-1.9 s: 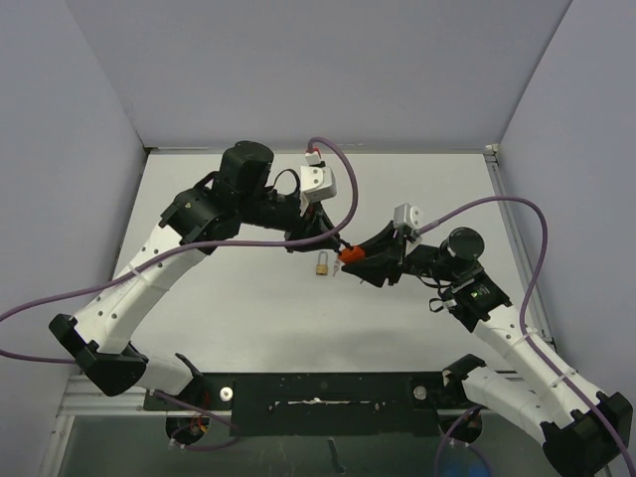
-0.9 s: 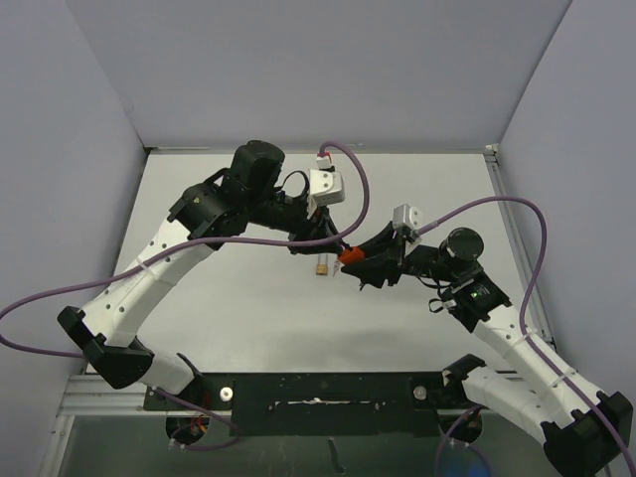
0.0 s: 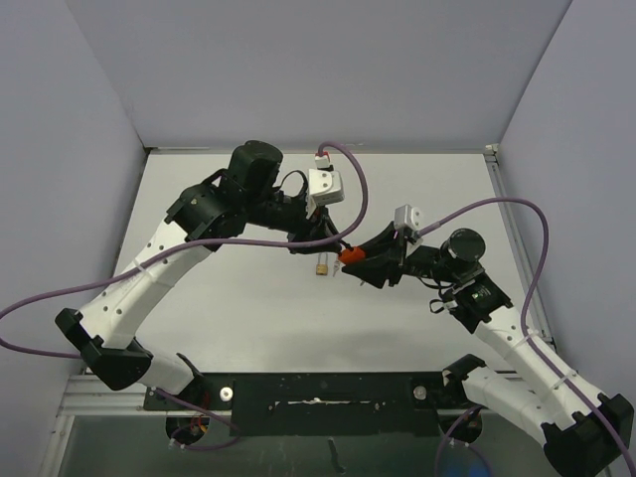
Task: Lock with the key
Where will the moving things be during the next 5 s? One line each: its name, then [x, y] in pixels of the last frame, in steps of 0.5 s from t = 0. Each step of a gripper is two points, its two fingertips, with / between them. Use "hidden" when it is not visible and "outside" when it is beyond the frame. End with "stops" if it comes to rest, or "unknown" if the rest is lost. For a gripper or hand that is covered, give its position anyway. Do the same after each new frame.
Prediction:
orange padlock: [350, 253] [350, 252] [349, 253] [348, 252] [348, 248] [349, 241] [350, 230] [351, 220] [353, 214] [356, 212] [351, 229]
black-headed key bunch: [364, 272] [365, 272] [363, 273] [362, 273] [362, 268] [361, 261] [362, 252] [362, 243] [363, 238] [363, 235] [355, 253]
robot's left gripper: [340, 240]/[341, 248] [341, 242]/[341, 245] [341, 243]/[342, 246] [341, 246]/[341, 249] [344, 244]/[344, 248] [346, 238]/[347, 241] [351, 227]/[351, 230] [356, 219]/[357, 222] [363, 219]/[363, 222] stops
robot's right gripper: [342, 266]/[344, 254] [343, 265]/[345, 253] [343, 264]/[345, 252] [340, 267]/[341, 255] [339, 262]/[340, 250] [340, 255]/[341, 244] [339, 243]/[341, 232] [341, 231]/[344, 220] [340, 227]/[343, 216] [342, 223]/[344, 211] [341, 222]/[342, 208]

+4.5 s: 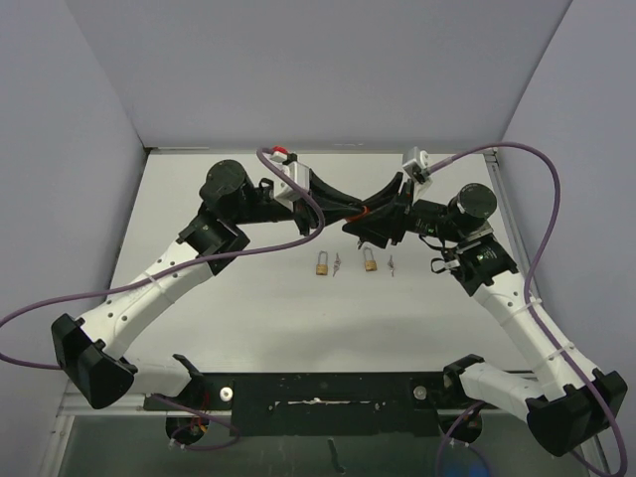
orange padlock: [356, 212] [351, 230] [347, 248] [337, 245] [326, 231] [326, 227] [326, 228] [320, 224] [310, 215] [301, 199] [263, 152]
black-headed key bunch: [363, 235] [355, 253] [347, 272] [339, 272] [328, 258] [329, 251] [326, 253] [323, 252] [317, 246] [317, 247] [312, 290]
robot's left gripper: [366, 216]/[366, 220] [363, 216]/[363, 220] [361, 233]/[361, 237] [346, 230]/[346, 233] [332, 215]/[333, 218] [333, 211]/[334, 214] [332, 213]/[333, 215] [325, 207]/[325, 209] [314, 196]/[314, 198] [307, 190]/[308, 192] [260, 129]/[263, 131]
robot's right gripper: [342, 223]/[344, 211] [341, 222]/[342, 208] [350, 220]/[352, 206] [355, 227]/[371, 194] [346, 242]/[362, 217] [326, 251]/[335, 232] [325, 245]/[326, 242] [319, 245]/[321, 242] [312, 240]/[314, 236] [313, 237]/[315, 234] [315, 284]/[316, 282]

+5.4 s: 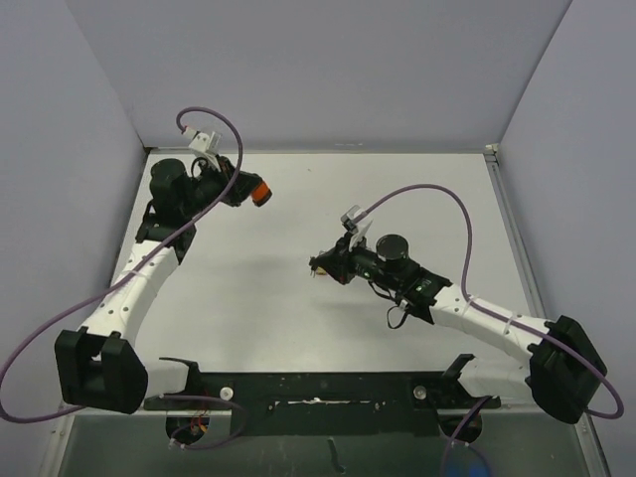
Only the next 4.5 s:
orange padlock: [258, 192] [255, 246] [262, 260] [266, 263] stops
black-headed key bunch: [314, 266] [292, 262] [284, 271] stops
robot's left gripper: [259, 177]/[261, 178] [257, 235]/[259, 235] [259, 252]/[263, 251] [259, 247]/[274, 245] [250, 238]/[272, 235] [241, 226]/[266, 225] [227, 223]/[257, 222] [216, 224]/[249, 222] [201, 227]/[236, 224] [187, 223]/[224, 219]
robot's right gripper: [315, 261]/[317, 259] [292, 254]/[294, 253] [282, 262]/[284, 261] [285, 259]/[287, 258] [281, 263]/[288, 258] [284, 255]/[295, 248] [393, 212]/[408, 212] [457, 213]/[477, 219] [466, 214]/[499, 228] [468, 214]/[501, 229]

